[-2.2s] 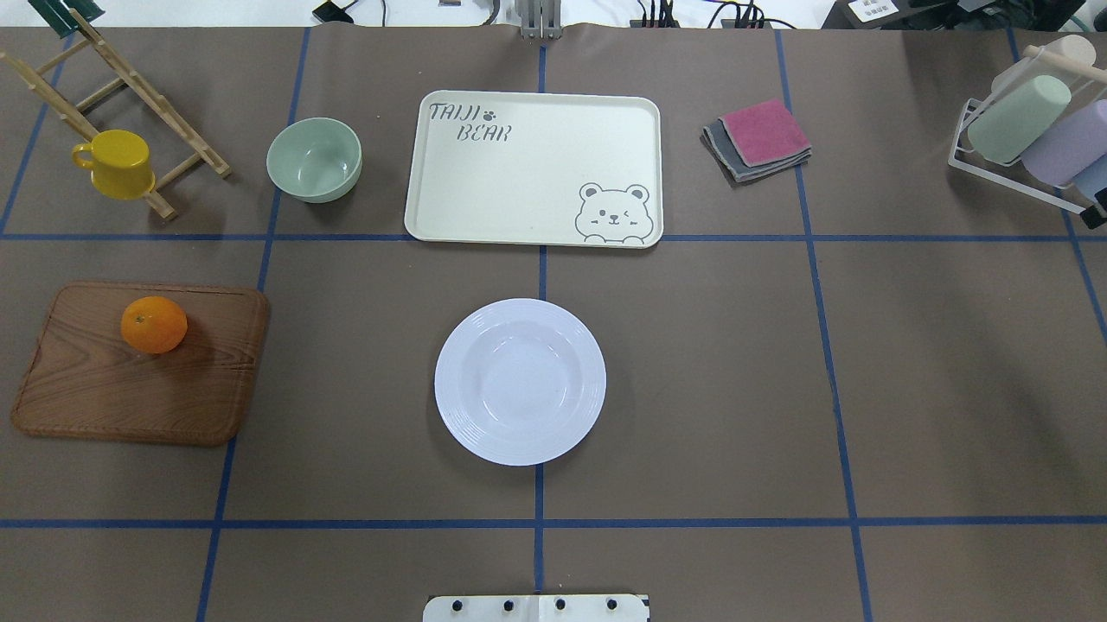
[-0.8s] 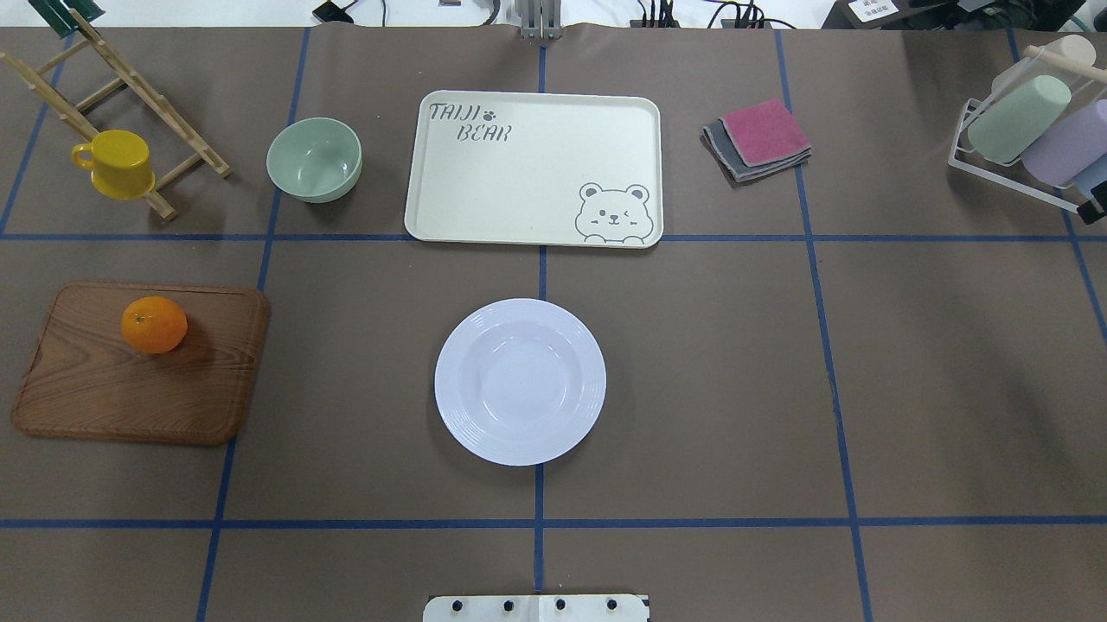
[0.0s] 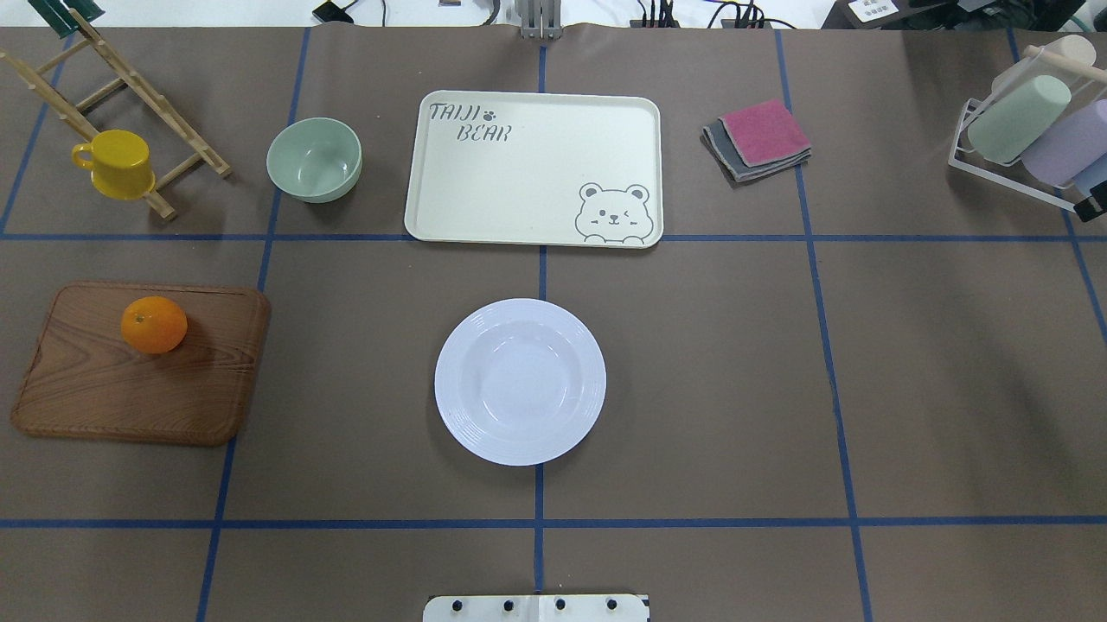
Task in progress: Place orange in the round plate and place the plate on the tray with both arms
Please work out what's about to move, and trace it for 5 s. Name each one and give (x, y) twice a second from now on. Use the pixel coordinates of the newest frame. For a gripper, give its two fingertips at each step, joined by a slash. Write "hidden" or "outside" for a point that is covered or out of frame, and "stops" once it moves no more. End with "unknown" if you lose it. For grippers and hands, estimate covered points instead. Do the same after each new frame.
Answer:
orange: (154, 325) (154, 325) (154, 325) (154, 325) (154, 325) (154, 325) (154, 325) (154, 325) (154, 325) (157, 327) (203, 315)
robot's left gripper: outside outside outside outside outside/(39, 248) (100, 260)/(150, 290) (120, 280)/(170, 311) (123, 294)/(173, 325) (131, 304)/(180, 336) (136, 312)/(185, 344) (174, 309)/(213, 334)
robot's right gripper: (1082, 216)/outside (1093, 241)/outside (1097, 248)/outside (1069, 259)/outside (1029, 274)/(1078, 244) (1008, 295)/(1056, 265) (993, 311)/(1040, 281) (989, 311)/(1036, 281) (982, 308)/(1029, 277) (965, 304)/(1012, 274) (957, 300)/(1004, 269)

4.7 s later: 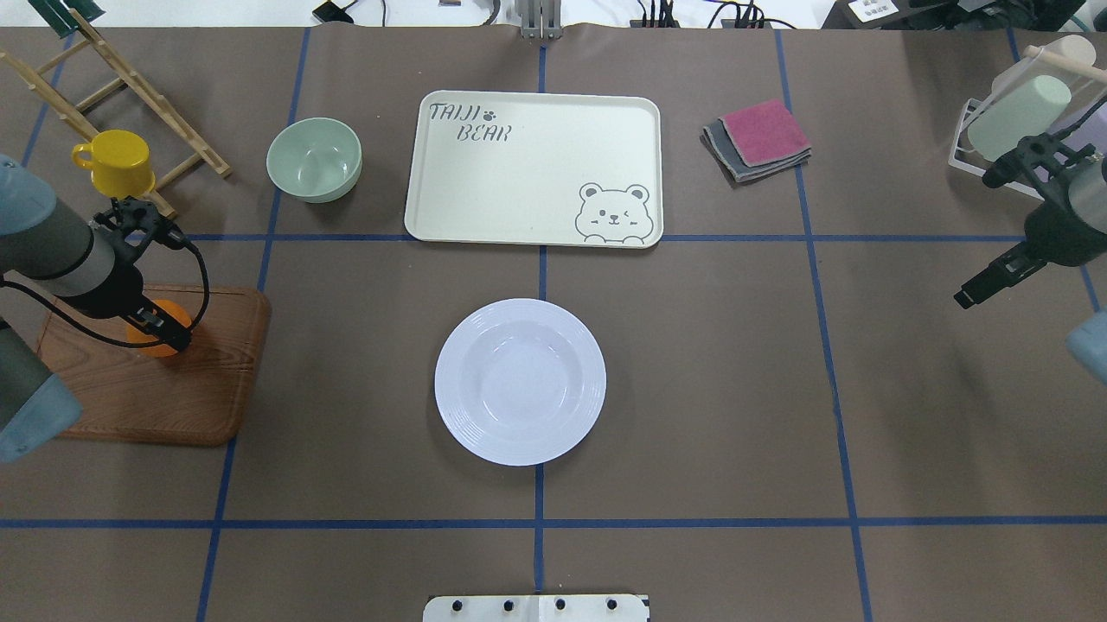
orange: (159, 328) (244, 315) (414, 338) (516, 362) (524, 374) stops
robot's left gripper: (141, 315)/(185, 344) (219, 299)/(261, 320) (411, 328)/(462, 340) (497, 354)/(550, 369) (500, 371)/(551, 388) (494, 370)/(550, 389) (476, 355)/(539, 375) (344, 309)/(407, 334) (229, 253)/(287, 283) (209, 238)/(266, 267) (207, 238)/(265, 267)
robot's right gripper: (961, 303)/(1008, 273) (953, 297)/(1000, 266) (930, 295)/(975, 263) (914, 287)/(958, 254) (914, 284)/(958, 251) (914, 284)/(958, 251) (899, 276)/(945, 243) (756, 303)/(810, 280) (615, 333)/(672, 331) (570, 312)/(613, 336) (575, 292)/(605, 331)

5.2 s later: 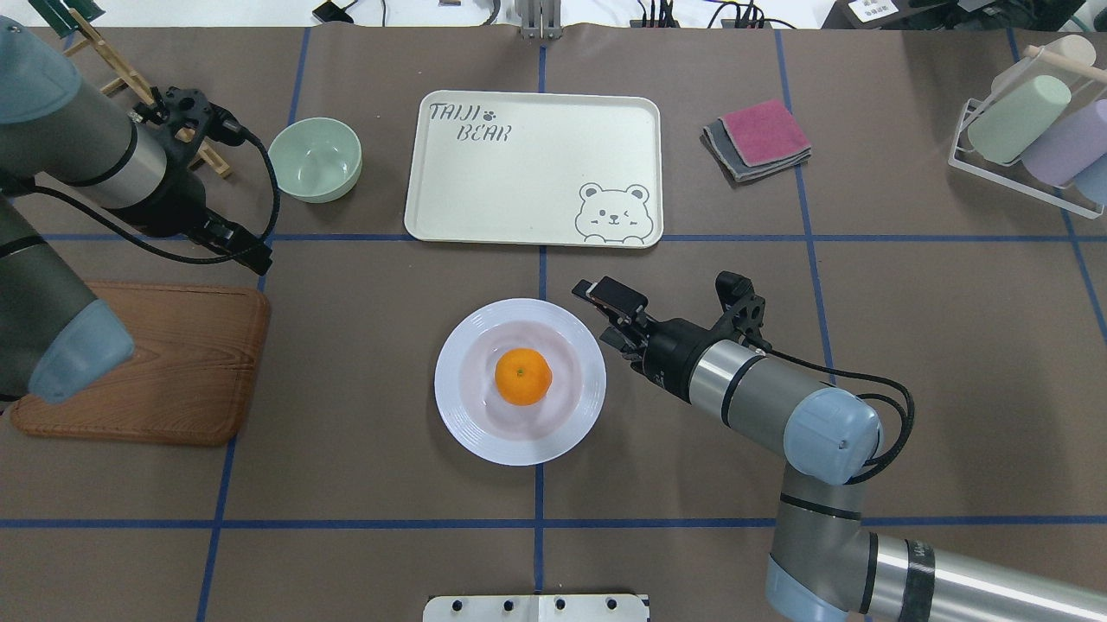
orange: (522, 377) (522, 377) (522, 377) (521, 369) (514, 341) (508, 312) (510, 262) (519, 192) (529, 137) (537, 127) (543, 130)
white round plate: (521, 382) (521, 382) (521, 382) (520, 376) (515, 354) (511, 332) (512, 285) (518, 212) (525, 154) (532, 144) (534, 147)
robot's right gripper: (577, 289)/(603, 332) (595, 323)/(620, 363) (597, 359)/(619, 395) (581, 369)/(597, 393) (569, 368)/(578, 382) (573, 344)/(574, 345) (579, 287)/(580, 289) (581, 211)/(582, 213) (576, 173)/(577, 175) (580, 159)/(581, 163) (572, 141)/(579, 181)

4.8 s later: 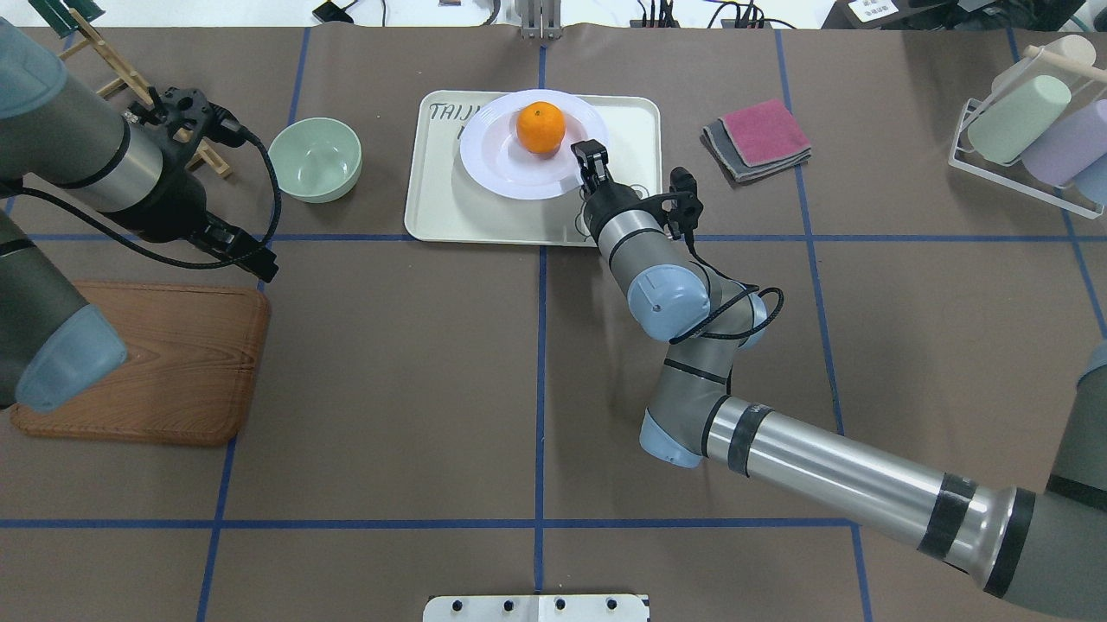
robot's left gripper: (214, 245)/(271, 274) (214, 246)/(273, 274) (212, 245)/(271, 273) (175, 219)/(230, 255) (65, 174)/(114, 220) outside/(7, 215) outside outside stops
robot's right gripper: (577, 148)/(582, 172) (580, 170)/(590, 221) (603, 230)/(635, 265) (689, 211)/(736, 217) (842, 186)/(892, 165) (1017, 216)/(1067, 175) (1095, 256)/outside (1095, 264)/outside (1105, 270)/outside stops

